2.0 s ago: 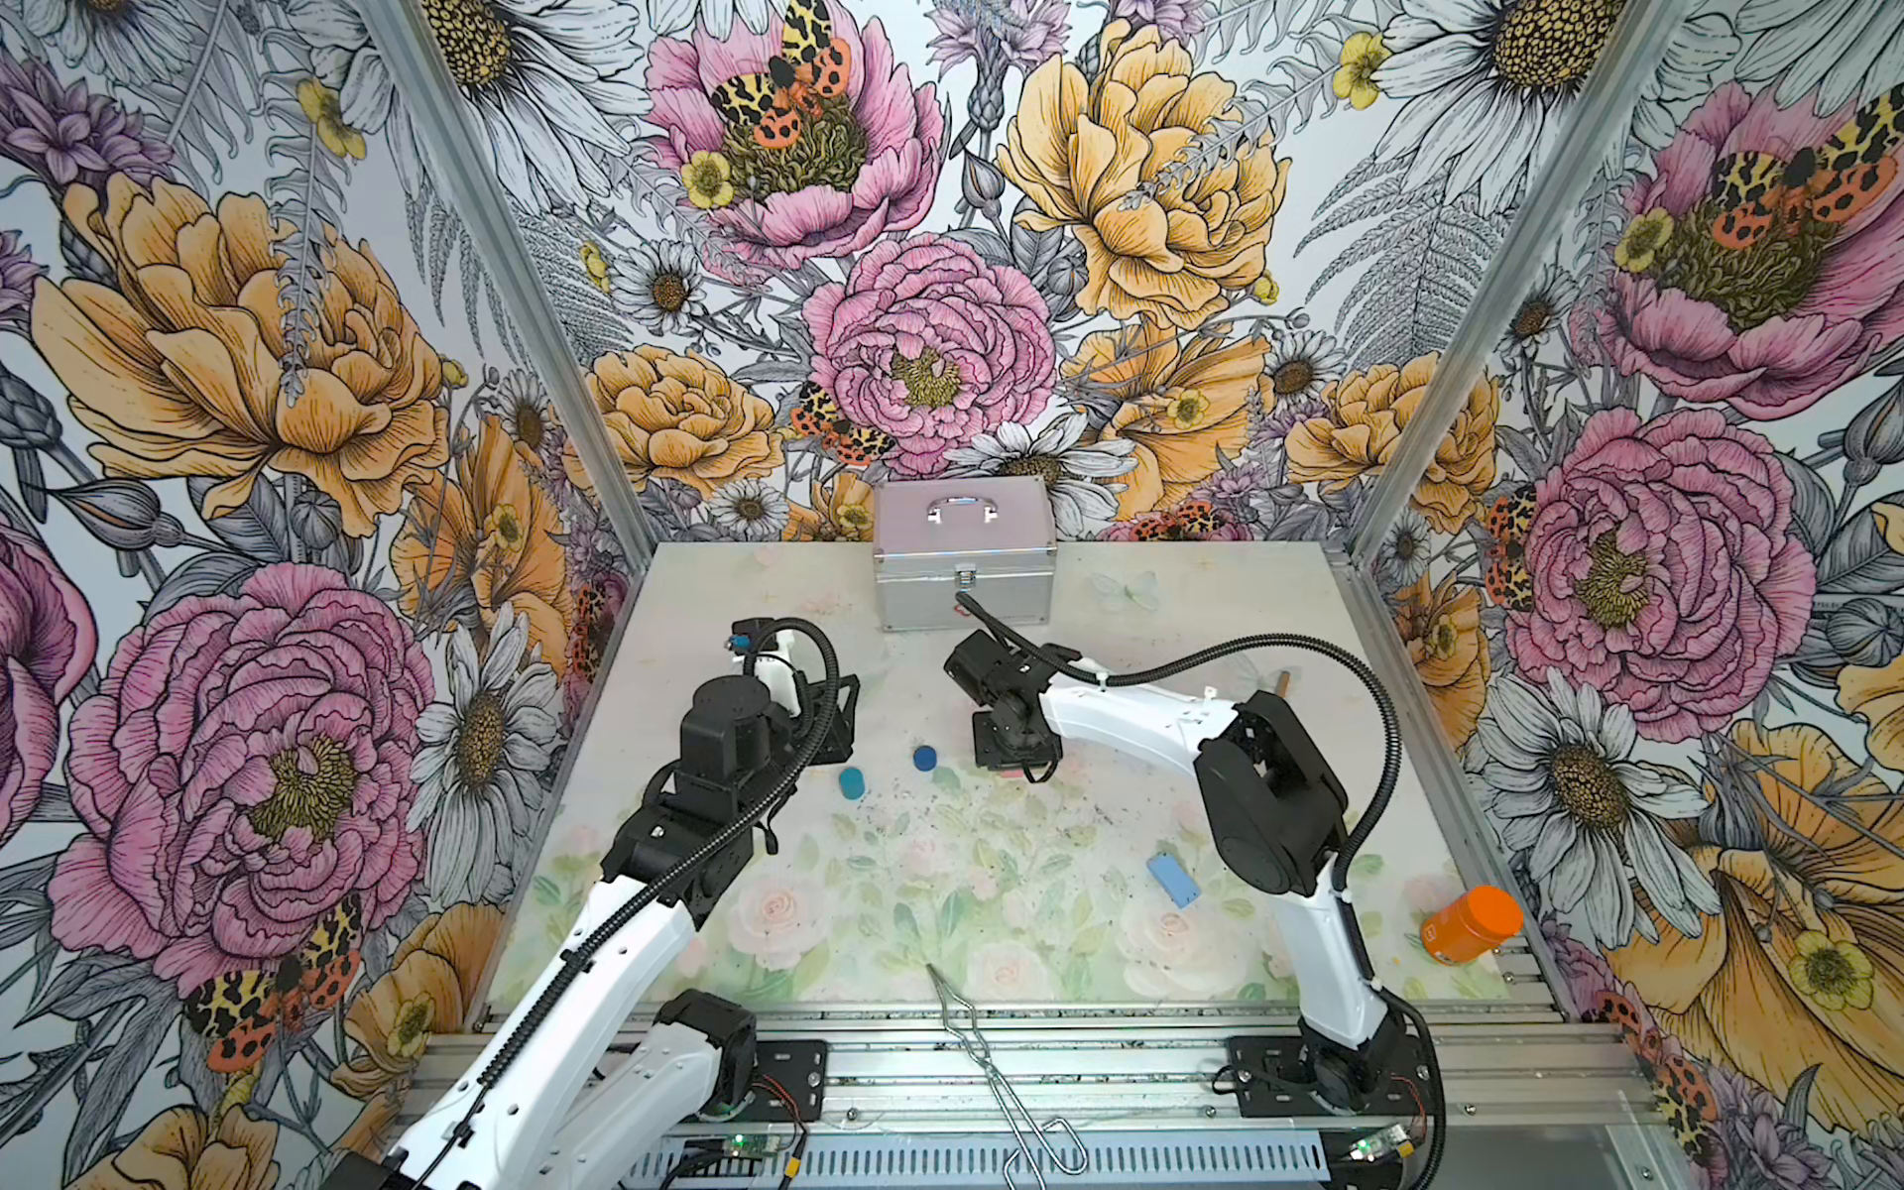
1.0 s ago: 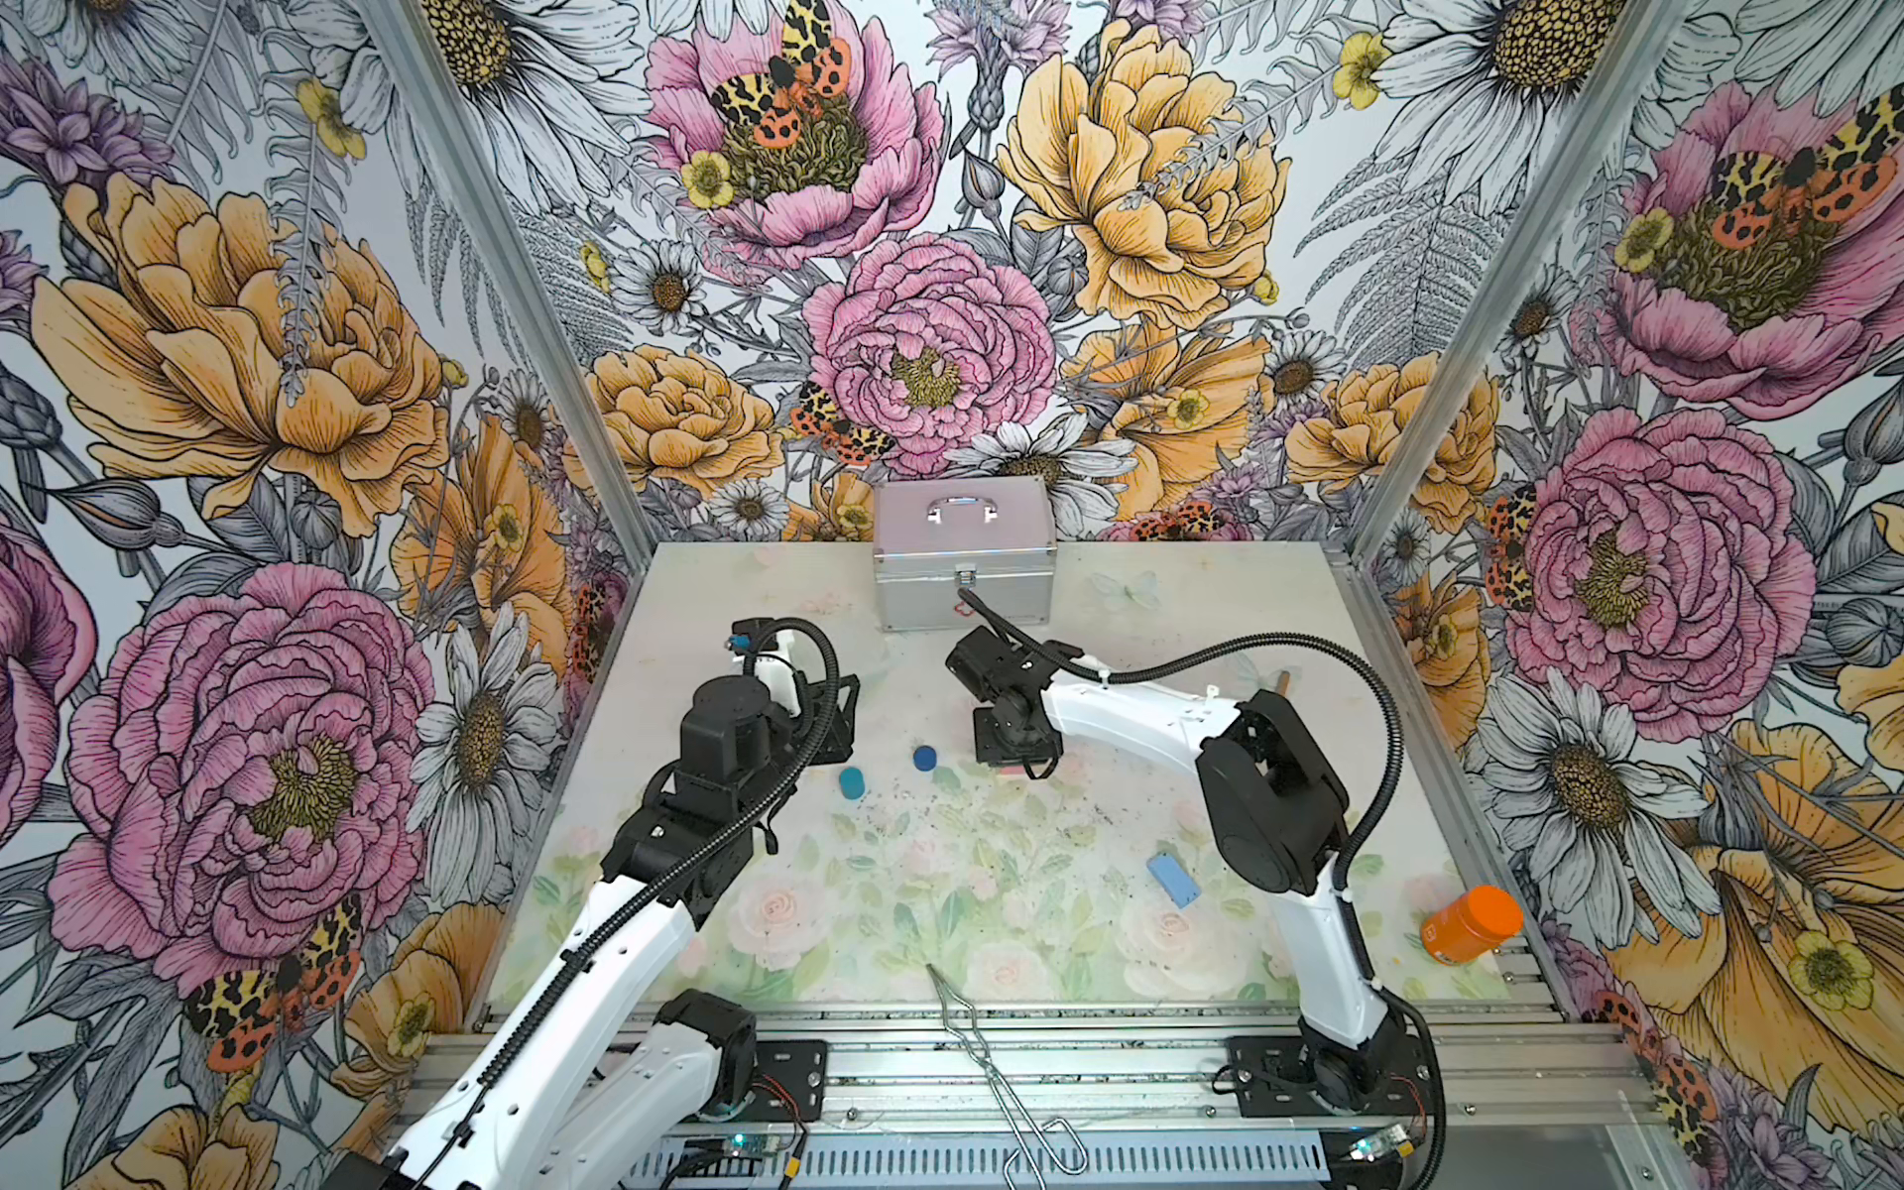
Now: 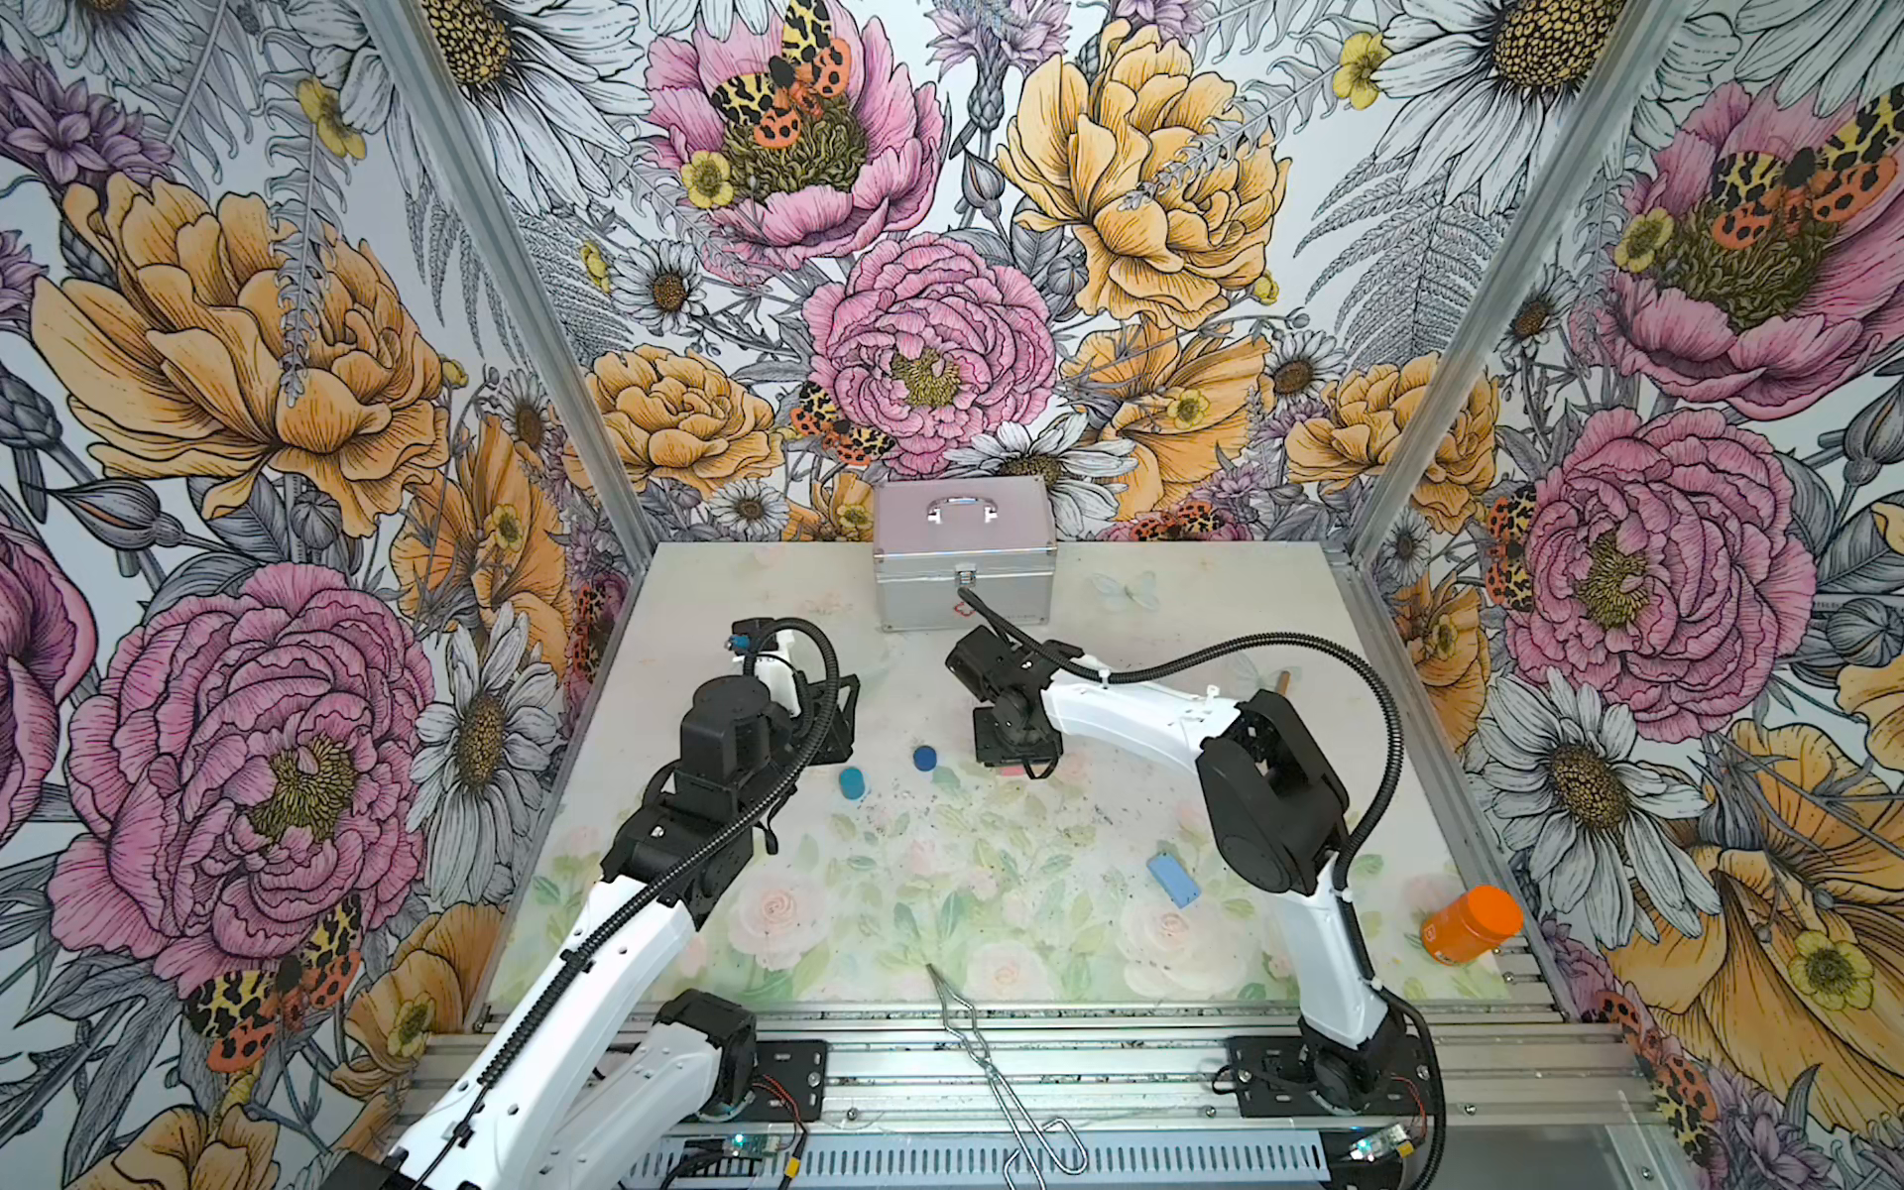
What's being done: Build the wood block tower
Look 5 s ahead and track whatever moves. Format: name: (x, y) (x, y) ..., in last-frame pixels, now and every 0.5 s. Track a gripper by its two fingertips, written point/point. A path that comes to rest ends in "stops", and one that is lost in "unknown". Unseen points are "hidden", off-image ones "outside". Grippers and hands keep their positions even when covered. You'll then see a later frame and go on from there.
light blue rectangular block: (1172, 878) (1172, 878) (1172, 878) (1172, 878) (1172, 878) (1167, 880) (1119, 800) (1066, 756) (1049, 750) stops
right gripper: (988, 756)/(1029, 756) (991, 735)/(1032, 735) (1089, 765)/(1130, 765) (1141, 854)/(1183, 854) (1149, 881)/(1191, 879) (1148, 881)/(1183, 881) (1103, 800)/(1134, 800) (1051, 753)/(1081, 753) (1034, 747)/(1064, 747) stops

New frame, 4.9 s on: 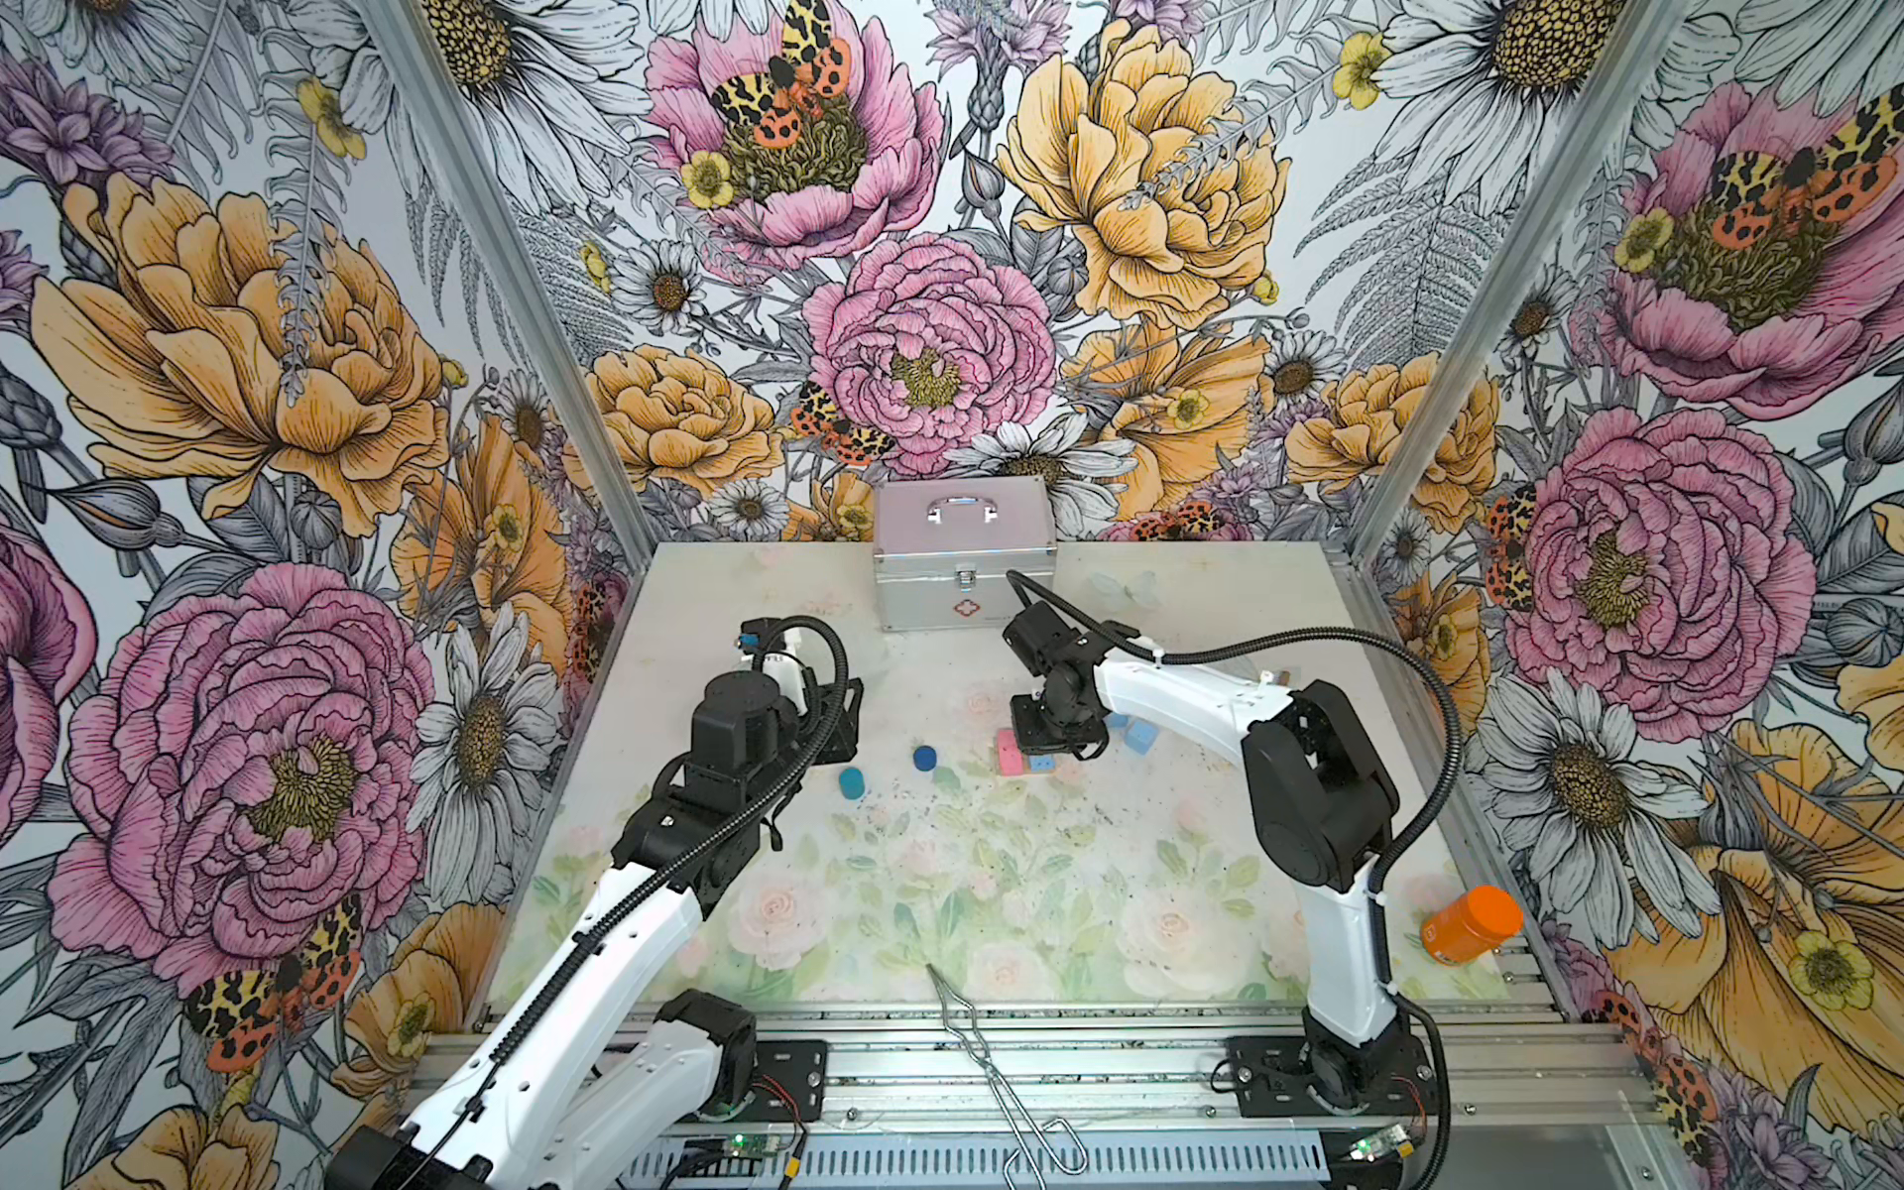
left gripper: (854, 720)/(848, 756) (854, 720)/(848, 756) (854, 720)/(848, 756) (856, 722)/(850, 756) (891, 731)/(887, 752) (926, 736)/(924, 750) (955, 739)/(954, 750) (982, 741)/(982, 750) stops
right gripper: (1026, 747)/(1056, 747) (1023, 747)/(1053, 747) (1021, 747)/(1055, 747) (1022, 741)/(1060, 741) (1053, 720)/(1082, 720) (1066, 718)/(1084, 720) (1062, 728)/(1073, 734) (1059, 738)/(1062, 747) stops

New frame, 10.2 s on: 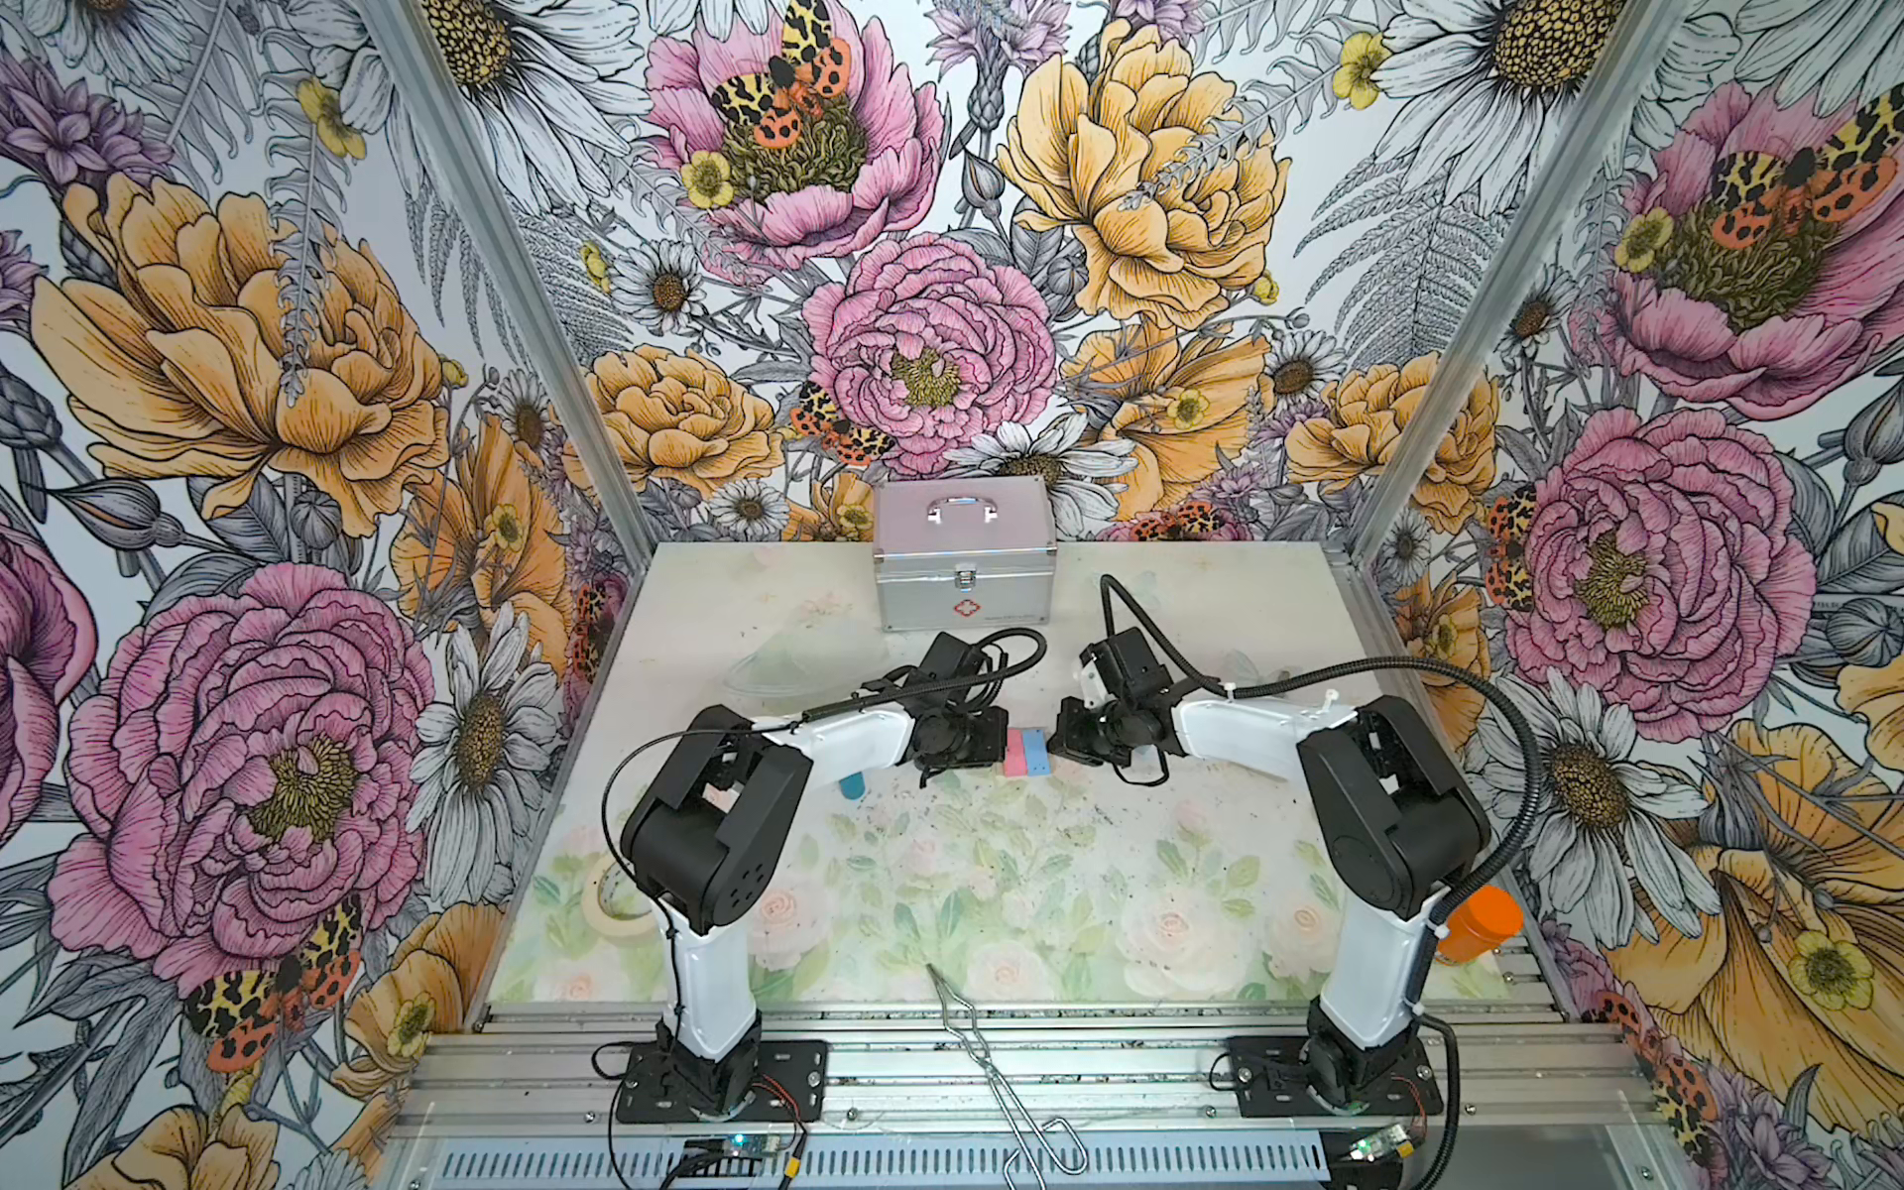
left gripper: (1006, 750)/(1006, 759) (999, 740)/(999, 749) (992, 731)/(992, 740) (993, 731)/(993, 740) (998, 734)/(998, 743) (1001, 735)/(1001, 744) (1001, 728)/(1001, 737) (998, 718)/(998, 726) (961, 711)/(961, 721) (894, 717)/(893, 730) (875, 725)/(872, 740)
right gripper: (1047, 741)/(1050, 750) (1047, 741)/(1050, 750) (1047, 741)/(1050, 750) (1047, 741)/(1050, 750) (1047, 741)/(1050, 750) (1047, 741)/(1050, 750) (1054, 738)/(1058, 746) (1065, 732)/(1070, 741) (1088, 712)/(1102, 719) (1109, 686)/(1141, 688) (1103, 694)/(1141, 694)

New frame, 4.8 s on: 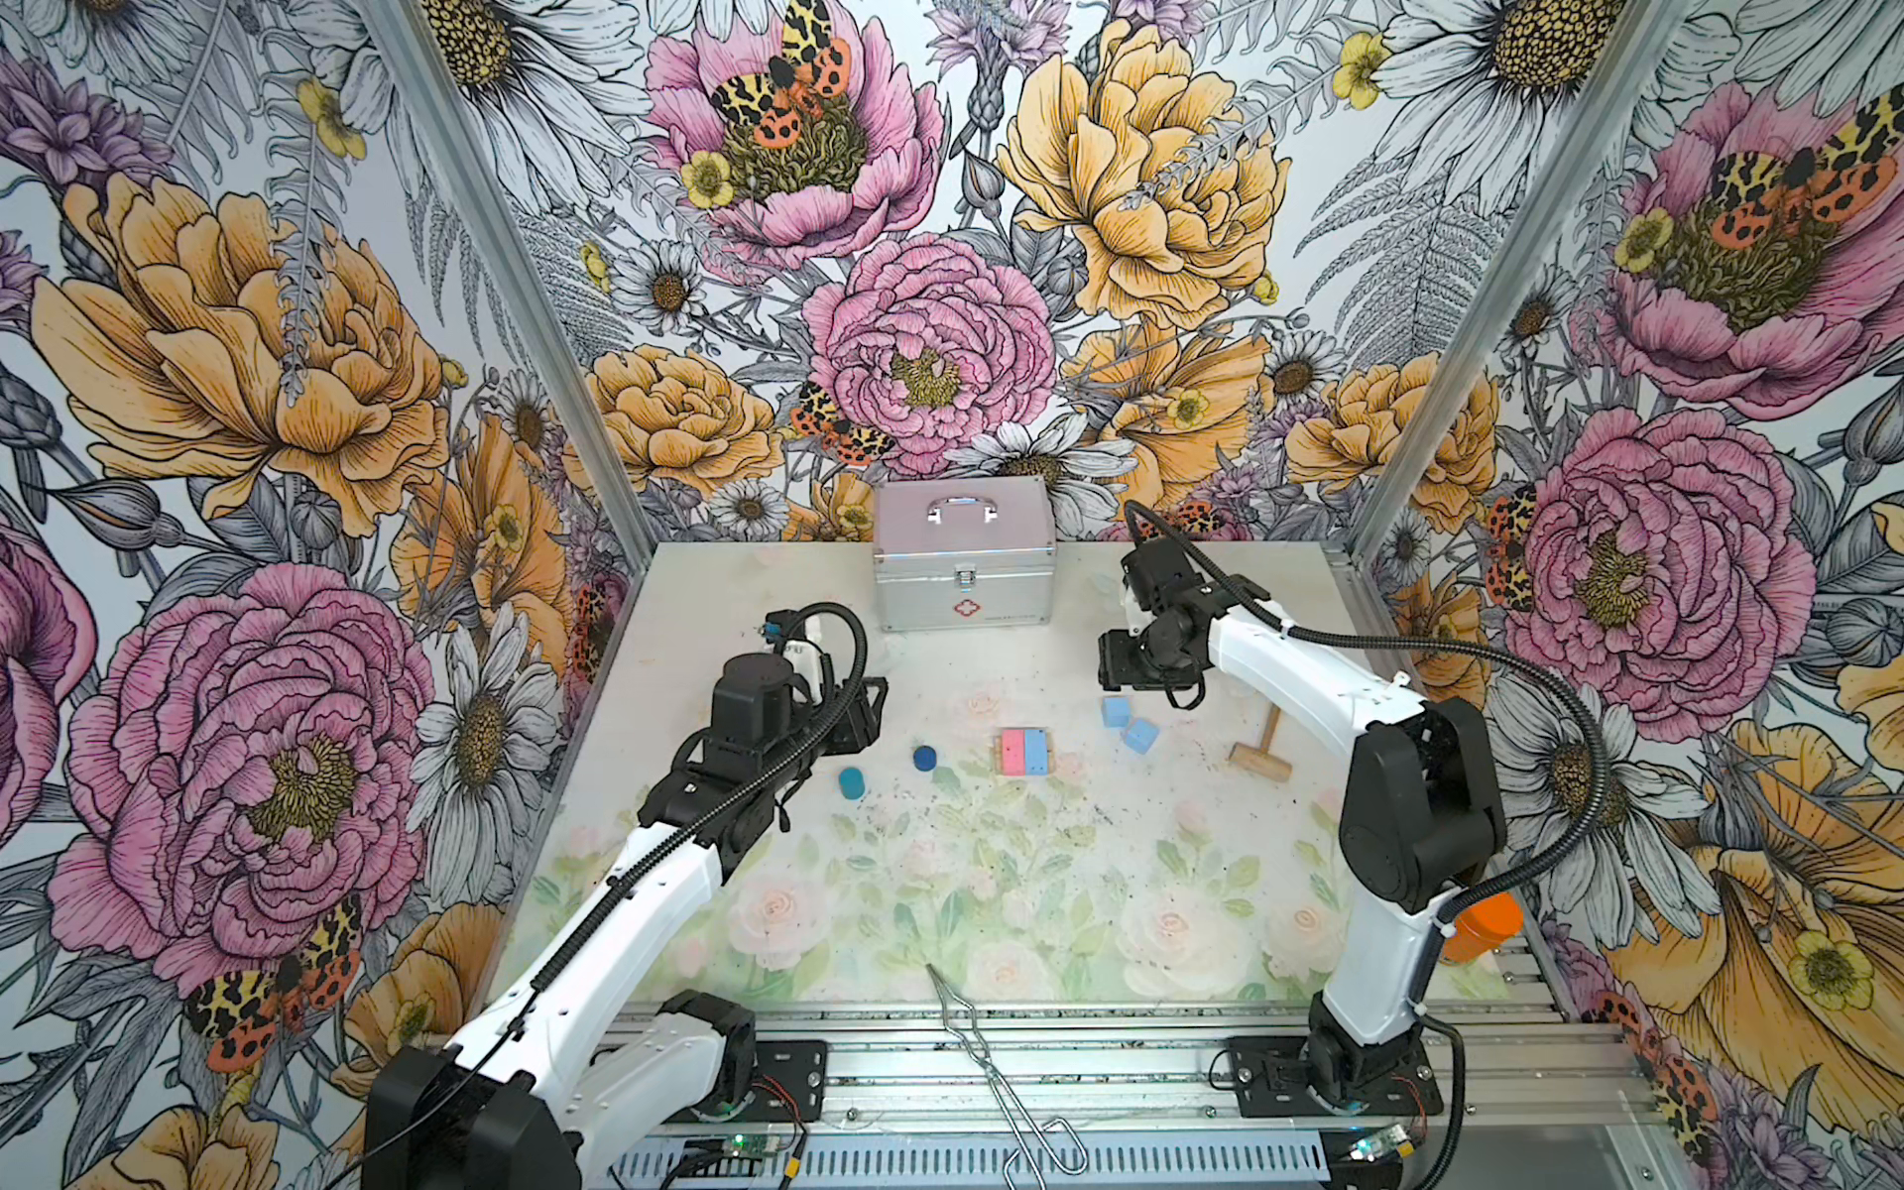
light blue cube: (1116, 711) (1116, 711) (1116, 711) (1116, 711) (1099, 713) (1059, 719) (1023, 727) (1020, 737) stops
right gripper: (1104, 684)/(1142, 684) (1101, 708)/(1139, 708) (1098, 708)/(1137, 708) (1099, 708)/(1133, 708) (1084, 710)/(1114, 710) (1042, 716)/(1074, 716) (1006, 724)/(1038, 724) (1003, 734)/(1035, 734) stops

